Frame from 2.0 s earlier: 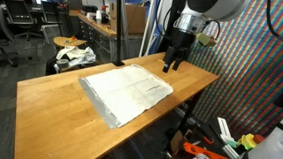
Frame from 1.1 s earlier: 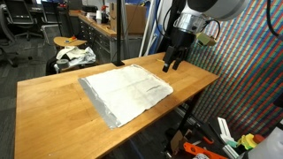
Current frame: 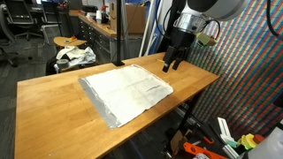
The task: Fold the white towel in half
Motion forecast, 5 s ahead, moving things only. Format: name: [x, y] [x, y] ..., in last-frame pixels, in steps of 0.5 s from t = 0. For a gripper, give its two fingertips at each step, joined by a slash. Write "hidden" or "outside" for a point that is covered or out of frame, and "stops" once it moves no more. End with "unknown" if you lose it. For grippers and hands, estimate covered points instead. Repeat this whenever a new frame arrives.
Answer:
gripper: [174, 69]/[165, 72] [175, 70]/[166, 72] [175, 72]/[164, 72] [168, 70]/[158, 71] [171, 75]/[162, 77] [173, 81]/[165, 83] [170, 85]/[163, 85] [167, 86]/[159, 84] [169, 85]/[162, 84] [175, 86]/[169, 85] [170, 87]/[164, 85]

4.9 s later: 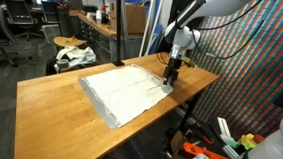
white towel: [127, 92] [127, 92] [127, 92] [127, 92] [126, 92] [126, 92] [124, 92] [122, 93] [120, 94] [118, 95] [117, 95]
gripper: [171, 87]/[166, 85] [166, 88]/[161, 86] [165, 91]/[161, 89] [163, 91]/[162, 91] [162, 89]/[162, 89] [160, 87]/[159, 87] [152, 88]/[152, 88] [146, 92]/[146, 92] [142, 98]/[141, 99] [128, 96]/[127, 97] [128, 96]/[127, 96]

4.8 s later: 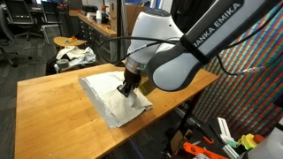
gripper: [127, 95]/[126, 96] [131, 99]/[130, 100] [136, 115]/[129, 123] [132, 117]/[119, 131] [140, 92]/[128, 100] [155, 91]/[144, 97] [154, 94]/[142, 101] [149, 97]/[135, 105] [147, 100]/[133, 108] [148, 100]/[134, 108] [154, 94]/[140, 101]

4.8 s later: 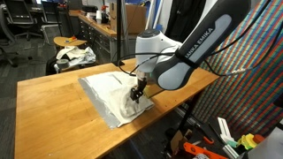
gripper: [151, 95]/[137, 102] [155, 93]/[142, 101] [153, 88]/[140, 95] [152, 94]/[139, 103] [140, 106]/[124, 117] [126, 102]/[108, 112] [128, 101]/[111, 111] [129, 102]/[112, 111] [129, 107]/[116, 114] [126, 111]/[123, 113] [123, 109]/[123, 109]

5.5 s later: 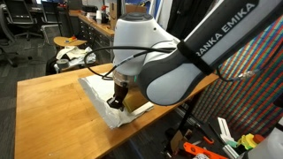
gripper: [122, 109]/[121, 109] [119, 112]/[118, 112] [123, 113]/[122, 113] [126, 113]/[125, 113] [128, 111]/[127, 111] [128, 111]/[128, 112] [131, 113]/[131, 114] [128, 113]/[127, 114] [126, 112]/[123, 115] [129, 120]/[121, 133] [119, 123]/[107, 140]

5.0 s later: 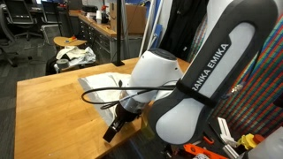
gripper: [119, 123]/[107, 140] [128, 110]/[117, 122] [146, 103]/[139, 112] [152, 97]/[146, 106] [150, 86]/[142, 92] [147, 82]/[136, 87] [149, 82]/[138, 88] [148, 72]/[137, 76] [145, 66]/[133, 68] [143, 71]/[132, 74] [135, 73]/[124, 74]

